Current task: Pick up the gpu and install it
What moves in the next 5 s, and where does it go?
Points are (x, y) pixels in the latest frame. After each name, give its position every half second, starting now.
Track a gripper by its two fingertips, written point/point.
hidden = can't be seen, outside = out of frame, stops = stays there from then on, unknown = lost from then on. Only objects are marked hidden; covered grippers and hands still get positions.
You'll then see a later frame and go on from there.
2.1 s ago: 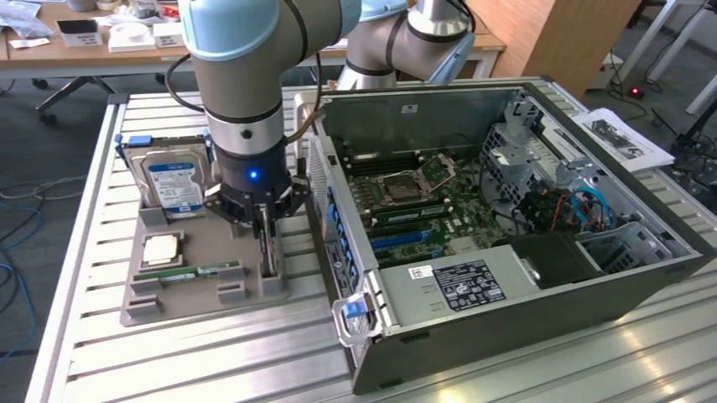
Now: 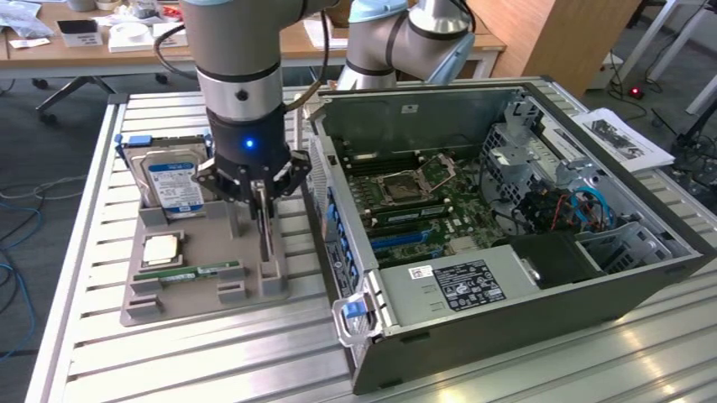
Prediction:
graphics card: (264, 221) (263, 210) (261, 199) (259, 188) (258, 176) (256, 165) (256, 154) (254, 145) (253, 137) (251, 129) (252, 128)
gripper: (269, 214)/(256, 215) (268, 204)/(254, 205) (267, 193)/(253, 195) (266, 183)/(252, 184) (265, 172)/(250, 173) (264, 161)/(249, 162) (263, 150)/(247, 152) (262, 141)/(246, 142) (261, 134)/(245, 135) (261, 127)/(244, 128) (260, 126)/(244, 127)

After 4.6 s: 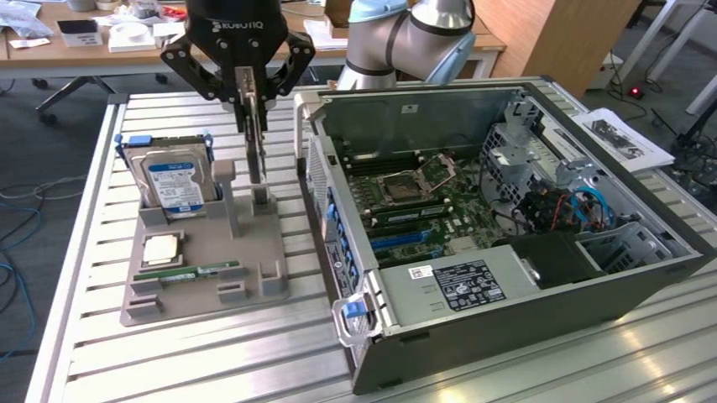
graphics card: (251, 128) (252, 128) (255, 128) (264, 126) (277, 125) (291, 124) (306, 123) (322, 121) (342, 120) (359, 118) (374, 117)
gripper: (260, 126)/(244, 127) (260, 126)/(244, 127) (264, 125)/(248, 127) (272, 125)/(256, 126) (282, 124)/(267, 125) (295, 123)/(280, 124) (309, 121)/(294, 122) (325, 120)/(310, 121) (341, 118)/(326, 119) (357, 116)/(342, 117) (373, 115)/(359, 115)

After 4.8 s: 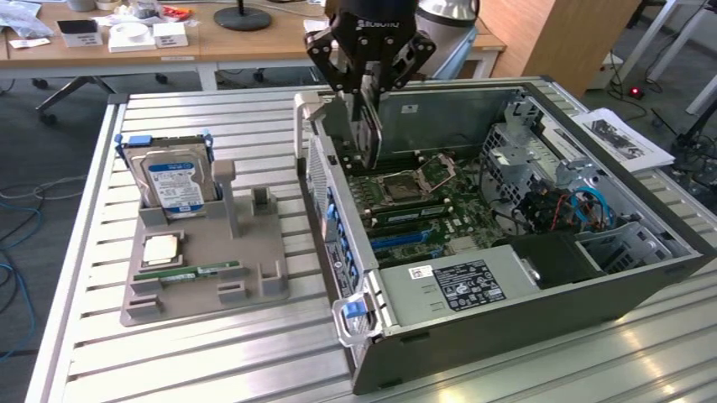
graphics card: (369, 118) (381, 116) (397, 114) (414, 113) (431, 112) (447, 111) (460, 109) (472, 108) (484, 106) (493, 105) (500, 104)
gripper: (366, 115)/(352, 116) (383, 114)/(369, 114) (399, 112)/(386, 113) (416, 110)/(403, 111) (432, 109)/(420, 109) (446, 107)/(434, 108) (459, 106)/(447, 107) (472, 105)/(460, 106) (485, 104)/(473, 105) (496, 103)/(485, 104) (504, 102)/(492, 103)

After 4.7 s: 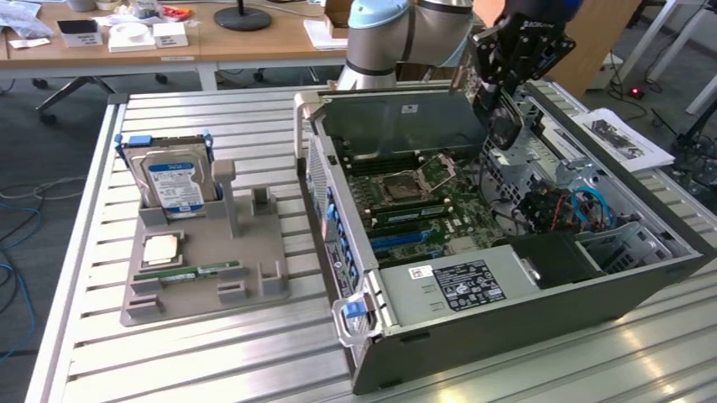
gripper: (499, 103)/(488, 103) (506, 102)/(495, 103) (509, 102)/(498, 102) (509, 102)/(498, 103) (511, 104)/(500, 104) stops

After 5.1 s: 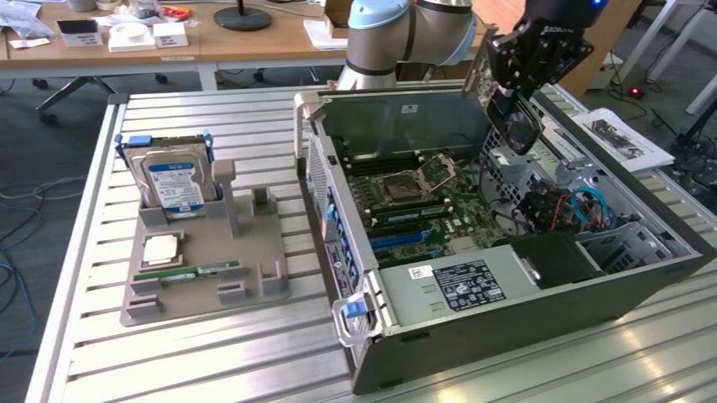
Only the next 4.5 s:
graphics card: (506, 107) (505, 107) (503, 108) (501, 108) (499, 108) (497, 108) (495, 109) stops

